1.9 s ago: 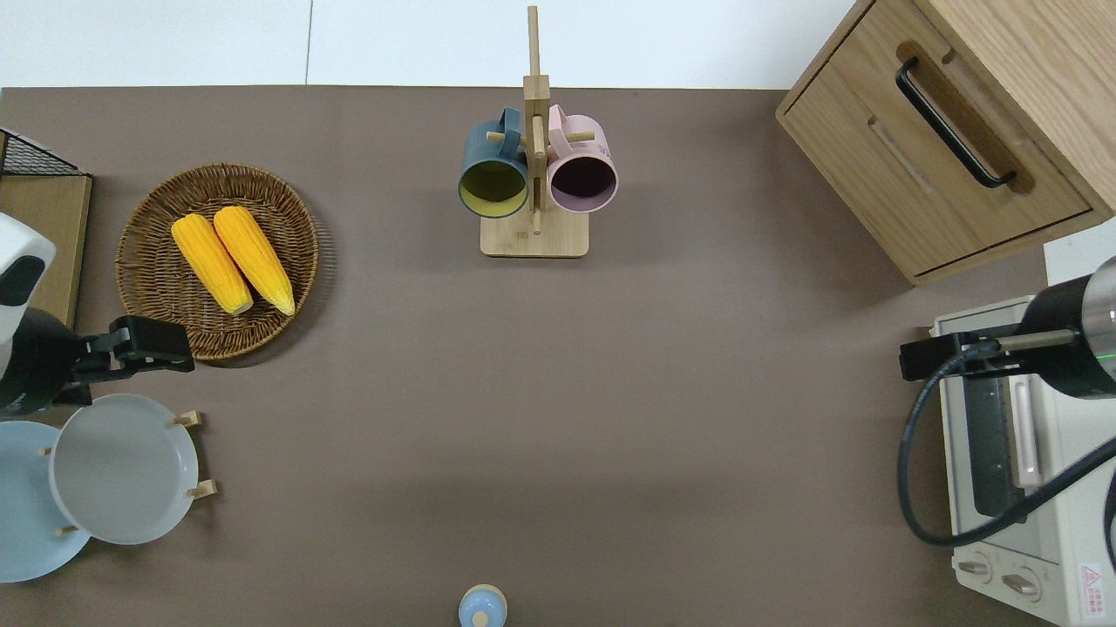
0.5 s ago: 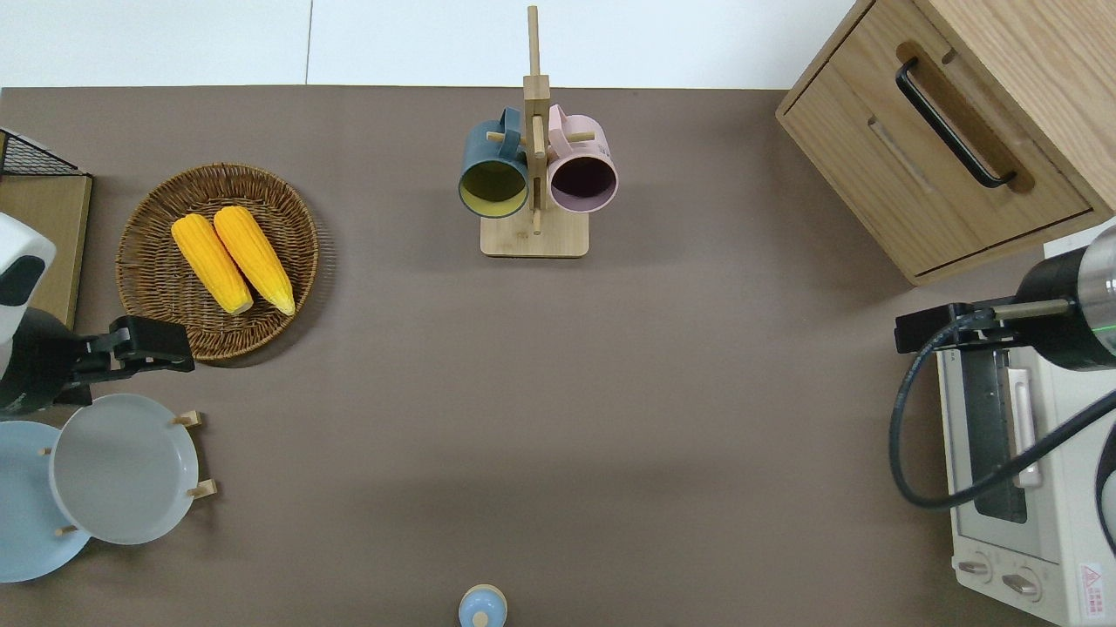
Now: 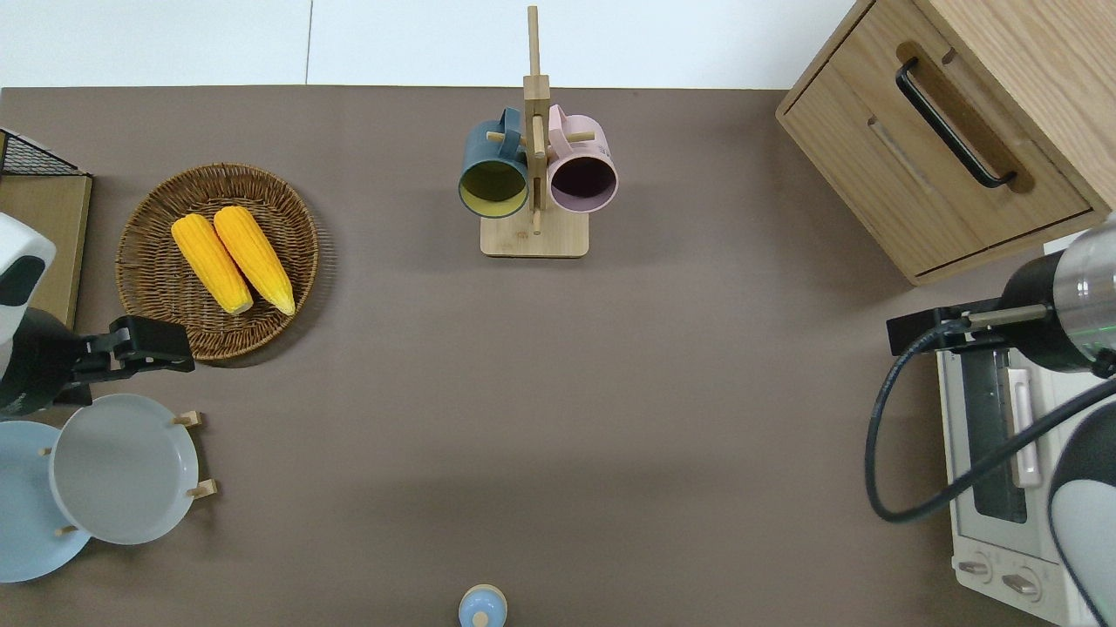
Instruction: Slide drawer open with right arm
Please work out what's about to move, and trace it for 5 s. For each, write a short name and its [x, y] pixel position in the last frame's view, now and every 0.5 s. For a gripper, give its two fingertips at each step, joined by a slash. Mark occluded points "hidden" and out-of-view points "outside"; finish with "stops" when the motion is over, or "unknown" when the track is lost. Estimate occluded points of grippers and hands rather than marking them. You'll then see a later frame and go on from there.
right gripper: [888, 327]/[891, 347] [888, 287]/[887, 303] [888, 247]/[883, 260] [888, 207]/[879, 217] [889, 171]/[881, 181] [915, 140]/[905, 152] [948, 104]/[936, 119] [949, 98]/[937, 113] [949, 98]/[936, 113] [960, 99]/[951, 112] [953, 104]/[946, 113]

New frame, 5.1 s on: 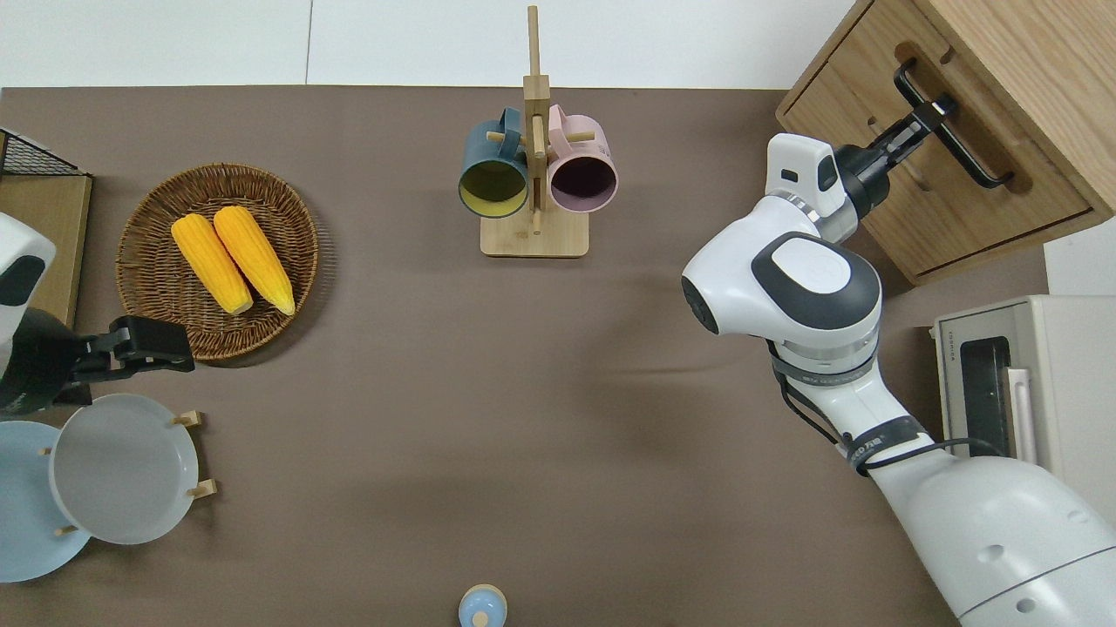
wooden drawer with black handle: [1057, 59] [1017, 87] [949, 135] [917, 158] [894, 175] [885, 181] [881, 183] stops
small green packet: hidden [979, 139] [910, 189] [876, 213] [854, 232] [845, 239] [841, 241] stops
right gripper: [952, 105]/[945, 113] [910, 136]/[904, 144] [837, 187]/[832, 195] [803, 213]/[797, 221] [778, 233]/[772, 242] [768, 239]/[762, 249] [765, 240]/[758, 250] [761, 240]/[754, 252] [718, 284]/[711, 294] [715, 294]/[706, 305] [761, 326]/[757, 338]

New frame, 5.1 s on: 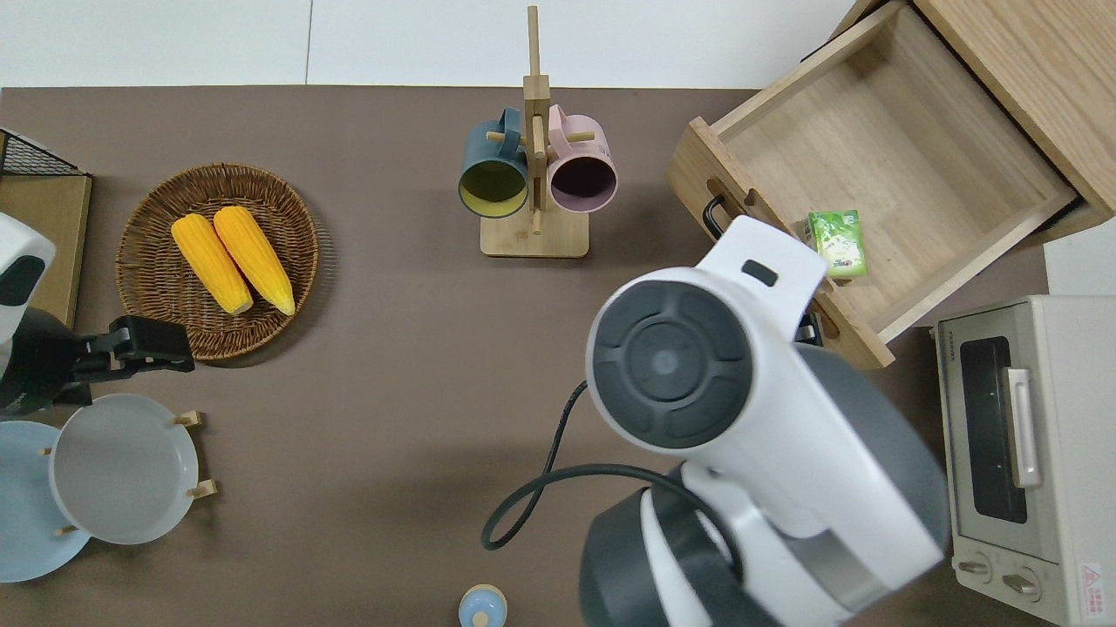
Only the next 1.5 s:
right gripper: [767, 331]/[764, 343] [785, 327]/[787, 344] [867, 316]/[869, 337] [909, 310]/[910, 331]

